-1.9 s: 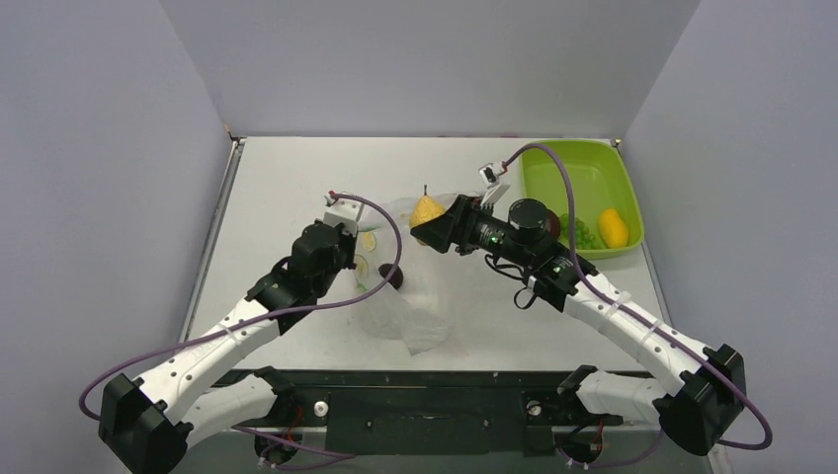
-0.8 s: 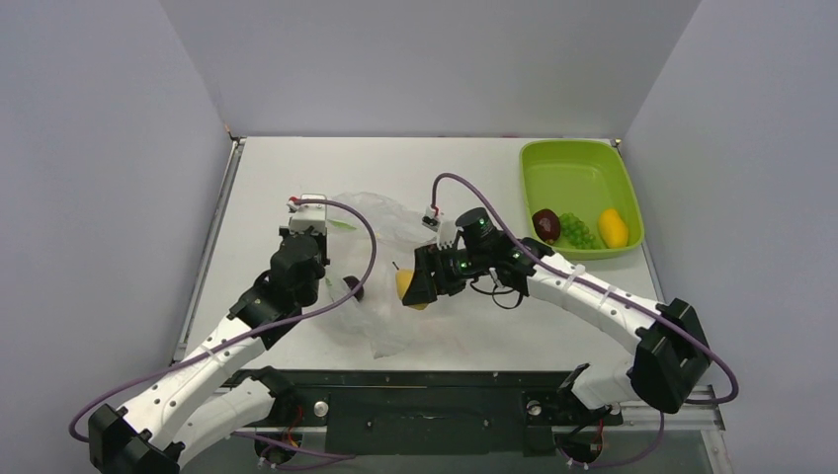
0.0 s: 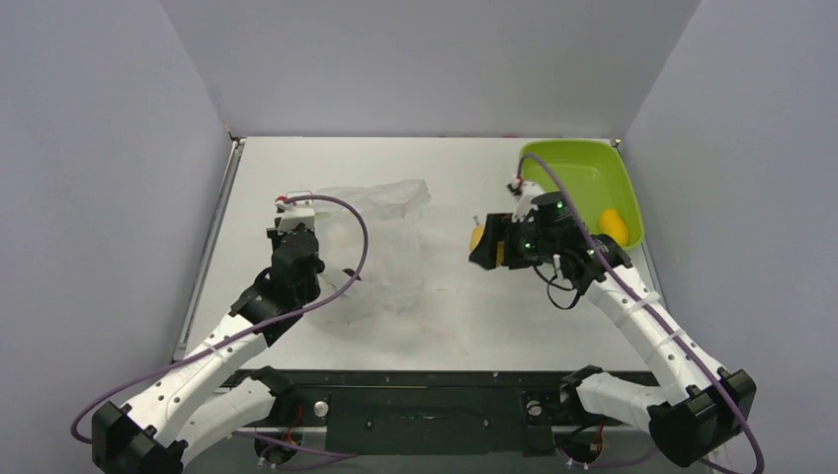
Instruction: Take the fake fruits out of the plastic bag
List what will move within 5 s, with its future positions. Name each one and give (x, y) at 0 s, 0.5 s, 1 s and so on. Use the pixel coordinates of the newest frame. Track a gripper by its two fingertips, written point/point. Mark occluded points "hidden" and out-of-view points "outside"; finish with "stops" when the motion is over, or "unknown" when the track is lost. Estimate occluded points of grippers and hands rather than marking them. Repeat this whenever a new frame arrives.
yellow pear: (488, 244) hidden hidden hidden (538, 182) stops
clear plastic bag: (368, 253) (385, 268) (386, 271) (388, 272) (390, 274) (391, 276) (396, 284) (398, 281) (392, 277) stops
robot's left gripper: (287, 228)/(290, 227) (310, 225)/(312, 225) (317, 227)/(320, 227) (324, 228)/(326, 228) (333, 230)/(335, 231) (339, 233)/(341, 234) (362, 246)/(364, 247) (371, 252)/(373, 254) (370, 251)/(372, 252) (375, 253)/(382, 259) (338, 243)/(357, 251)
robot's right gripper: (472, 259)/(497, 257) (549, 193)/(573, 207) (559, 189)/(582, 203) (559, 193)/(588, 208) (505, 220)/(534, 229) (457, 291)/(480, 285) (388, 304)/(410, 291) (360, 292)/(387, 276) (336, 285)/(364, 268) (374, 285)/(399, 273) (369, 280)/(394, 269)

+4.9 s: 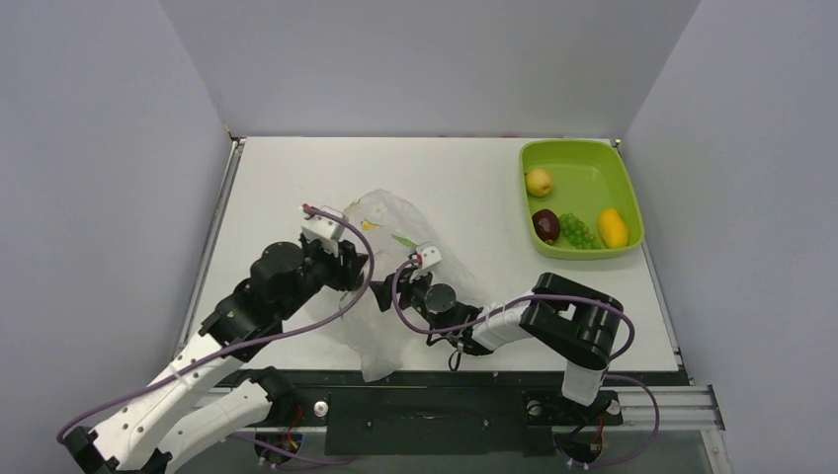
dark round fruit: hidden (360, 282) (359, 282) (352, 283) (365, 276) (382, 268) (409, 285) (426, 285) (466, 240) (527, 188) (570, 165)
clear plastic bag: (388, 280) (382, 278) (387, 279) (391, 275) (398, 274) (407, 274) (410, 284) (449, 294) (471, 299) (480, 302) (486, 303)
robot's left gripper: (349, 245)/(366, 254) (290, 229)/(310, 224) (322, 255)/(328, 253) (331, 271)/(336, 269) (339, 275)/(344, 274) (337, 273)/(342, 272) (324, 258)/(339, 255) (319, 248)/(336, 246) (333, 233)/(351, 235) (399, 262)/(422, 269) (448, 264)/(475, 277)
robot's right gripper: (371, 281)/(396, 269) (361, 278)/(385, 266) (347, 279)/(371, 267) (340, 283)/(363, 271) (345, 283)/(367, 273) (369, 271)/(391, 263) (399, 299)/(418, 290) (426, 295)/(442, 282) (413, 318)/(428, 306) (543, 170)/(564, 181) (576, 156)/(594, 169)

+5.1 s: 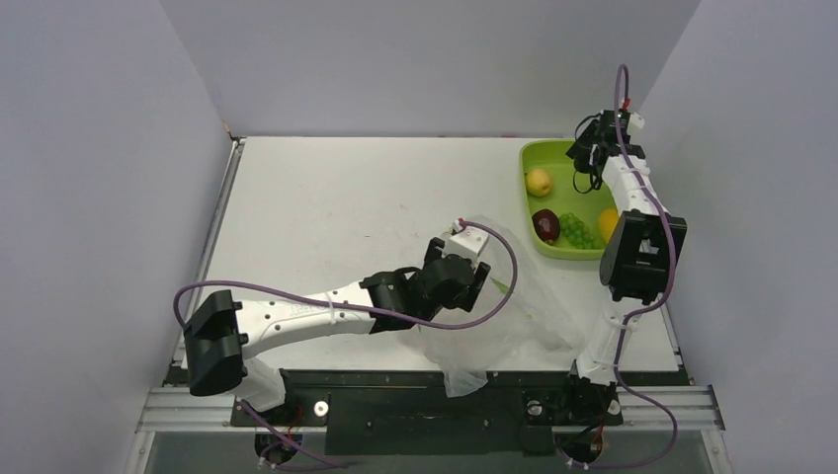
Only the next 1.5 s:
dark round fruit: (581, 158) (564, 186) stops
robot's left gripper: (449, 268)/(475, 283) (446, 276)/(472, 295) (427, 257)/(457, 273) (323, 232)/(354, 236)
robot's right gripper: (574, 158)/(593, 171) (569, 167)/(597, 184) (535, 187)/(570, 202) (546, 223)/(589, 235)

